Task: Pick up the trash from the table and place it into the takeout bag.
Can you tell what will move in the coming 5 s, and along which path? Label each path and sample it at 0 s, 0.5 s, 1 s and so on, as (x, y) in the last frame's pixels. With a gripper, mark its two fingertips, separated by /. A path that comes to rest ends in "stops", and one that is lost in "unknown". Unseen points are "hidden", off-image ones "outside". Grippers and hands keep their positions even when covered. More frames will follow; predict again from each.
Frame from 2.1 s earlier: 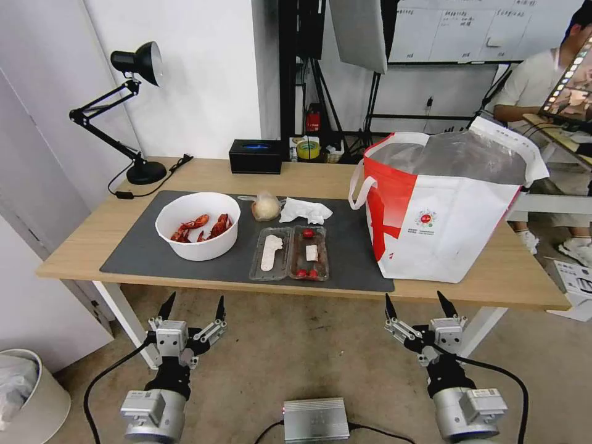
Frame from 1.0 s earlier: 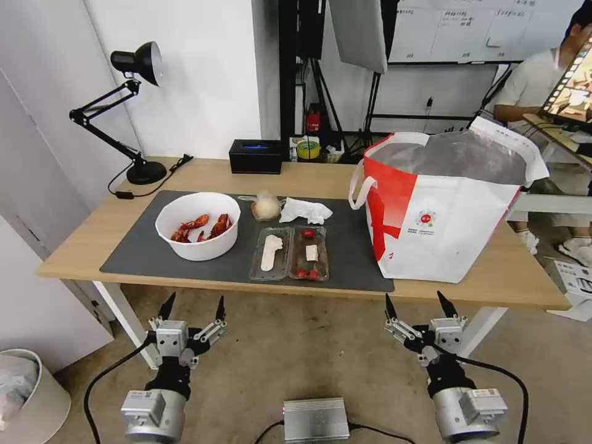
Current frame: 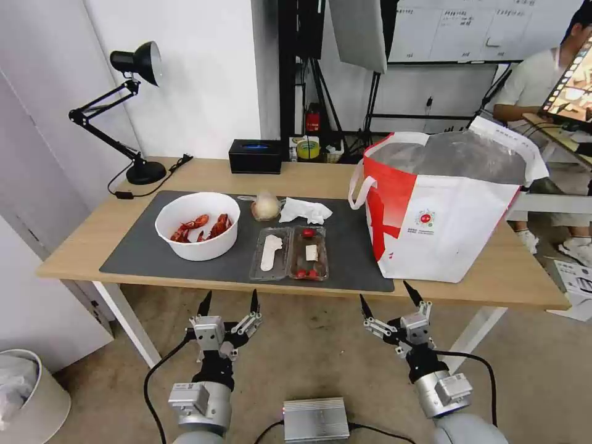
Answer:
robot's left gripper: (209, 294)/(256, 291) (217, 292)/(262, 287) (254, 299)/(282, 279) (263, 294)/(281, 267) (277, 290)/(294, 263) (279, 285)/(296, 259) (280, 283)/(296, 257) (276, 281)/(292, 254) (270, 278)/(285, 250) (266, 267)/(278, 239) (274, 261)/(287, 234)
robot's right gripper: (405, 284)/(362, 297) (405, 283)/(361, 295) (401, 281)/(357, 293) (396, 282)/(354, 295) (398, 286)/(355, 298) (399, 288)/(356, 300) (402, 291)/(359, 302) (402, 292)/(359, 303) (399, 296)/(357, 307) stops

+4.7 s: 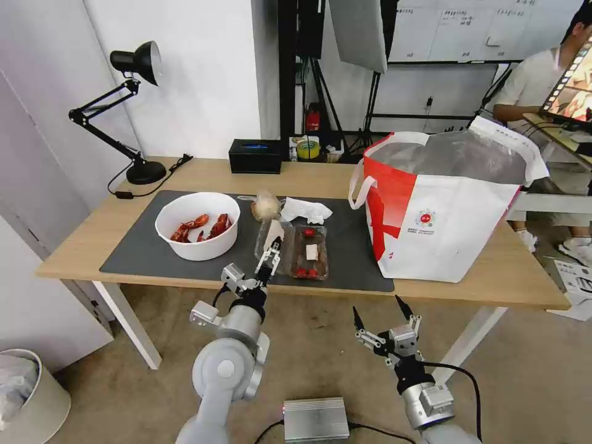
clear plastic clamshell box: (292, 249) (299, 247) (304, 248) (308, 250) stops
robot's left gripper: (267, 265)/(280, 237) (275, 260)/(289, 233) (277, 256)/(290, 230) (298, 259)/(314, 235) (286, 236)/(310, 235) (291, 235)/(298, 239) (319, 246)/(319, 246) (311, 246)/(311, 246) (308, 252)/(308, 252) stops
robot's right gripper: (397, 298)/(355, 309) (398, 300)/(356, 311) (398, 300)/(356, 311) (401, 304)/(357, 314) (411, 297)/(366, 307) (413, 293)/(368, 302) (423, 284)/(379, 287) (421, 275)/(380, 277) (411, 265)/(378, 256) (391, 257)/(363, 244) (363, 253)/(337, 239)

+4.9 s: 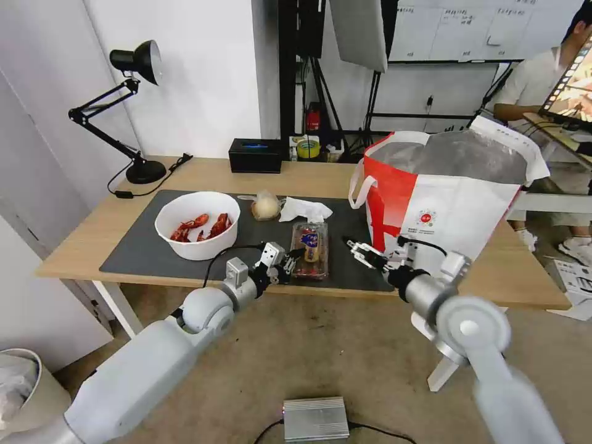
robot's right gripper: (369, 253)/(343, 239) (345, 249)/(320, 234) (331, 248)/(307, 232) (325, 247)/(301, 230) (318, 247)/(295, 229) (313, 248)/(289, 231) (313, 250)/(289, 234) (311, 249)/(286, 232) stops

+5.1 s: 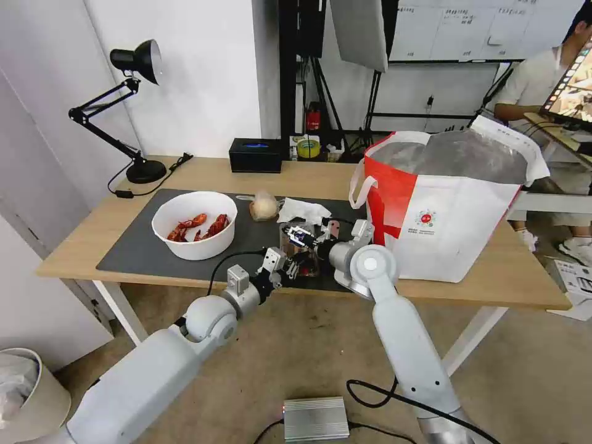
clear plastic clamshell box: (299, 249) (292, 249) (291, 249) (290, 250) (292, 248) (299, 238) (325, 191) (392, 129) (444, 126) (438, 138) (432, 148)
robot's left gripper: (309, 253)/(309, 253) (308, 252)/(308, 252) (304, 251)/(305, 251) (300, 258)/(300, 258) (272, 249)/(272, 250) (246, 257)/(247, 258) (223, 261)/(245, 268) (213, 263)/(250, 274) (218, 267)/(254, 277) (214, 262)/(251, 273) (212, 261)/(249, 271)
robot's right gripper: (308, 245)/(283, 230) (301, 243)/(289, 236) (297, 241)/(297, 241) (298, 241)/(298, 241) (298, 239)/(298, 239) (305, 227)/(305, 226) (333, 168)/(333, 168) (418, 106)/(418, 106) (463, 109)/(463, 109) (459, 123)/(459, 123) (447, 137)/(447, 137)

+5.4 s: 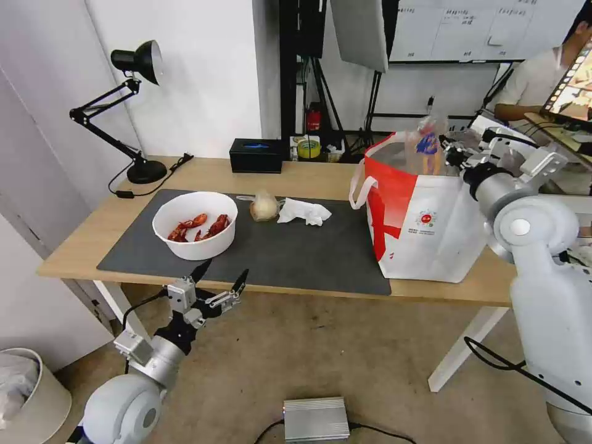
robot's left gripper: (209, 261)/(247, 271) (198, 260)/(238, 270) (188, 260)/(229, 269) (180, 262)/(223, 271) (177, 293)/(218, 302) (178, 293)/(218, 303) (182, 292)/(221, 302) (181, 293)/(221, 304) (181, 289)/(222, 300) (181, 291)/(222, 300) (176, 294)/(218, 303)
robot's right gripper: (446, 139)/(442, 137) (449, 133)/(426, 122) (382, 140)/(346, 143) (396, 216)/(354, 228) (399, 269)/(359, 279) (398, 281)/(359, 290) (397, 284)/(358, 293) (391, 287)/(353, 297) (370, 249)/(333, 258) (344, 215)/(311, 218) (324, 204)/(292, 205)

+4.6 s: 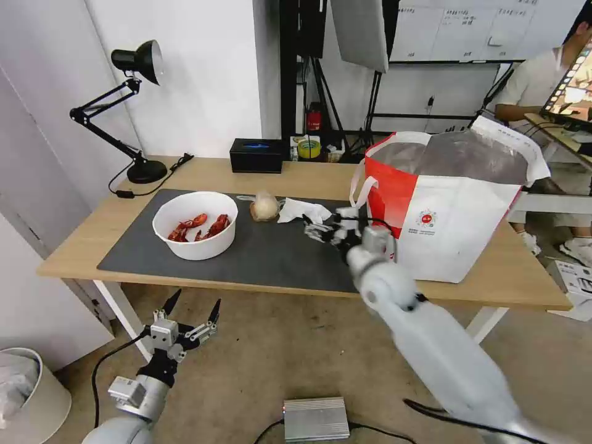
crumpled white tissue: (304, 211) (304, 211) (304, 211) (304, 211) (300, 211) (299, 216) (299, 206) (346, 165) (408, 142) (431, 156) (433, 170)
robot's right gripper: (335, 212)/(301, 215) (322, 205)/(290, 206) (316, 209)/(285, 208) (315, 213)/(286, 212) (310, 215)/(290, 215) (301, 217)/(297, 217) (301, 207)/(301, 207) (356, 149)/(356, 149) (433, 128)/(433, 128) (444, 158)/(444, 157) (456, 162)/(438, 158)

